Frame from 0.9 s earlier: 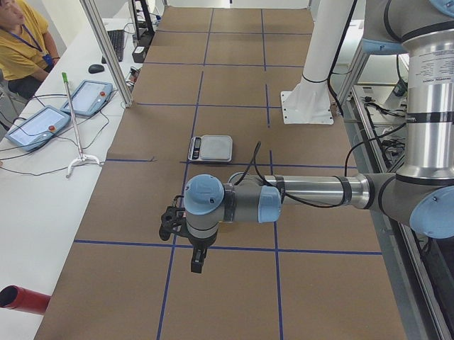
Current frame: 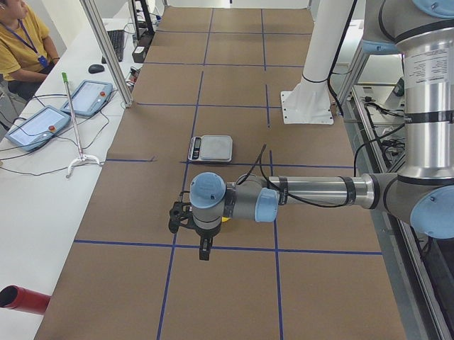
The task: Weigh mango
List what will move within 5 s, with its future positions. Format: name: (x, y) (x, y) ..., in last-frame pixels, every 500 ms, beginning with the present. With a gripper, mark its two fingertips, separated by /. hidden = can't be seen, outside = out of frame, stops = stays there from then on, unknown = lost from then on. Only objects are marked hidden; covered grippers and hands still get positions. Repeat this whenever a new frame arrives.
yellow mango: (217, 215) (217, 215) (217, 215) (217, 213) (216, 198) (216, 165) (216, 144) (216, 144) (216, 144) hidden hidden
black robot gripper: (204, 259)/(206, 239) (209, 246)/(210, 228) (213, 233)/(213, 217) (216, 222)/(215, 207) (214, 207)/(214, 194) (215, 172)/(214, 161) (214, 149)/(213, 139) (211, 146)/(211, 136) (201, 165)/(203, 152) (192, 201)/(194, 185) (196, 229)/(198, 211)

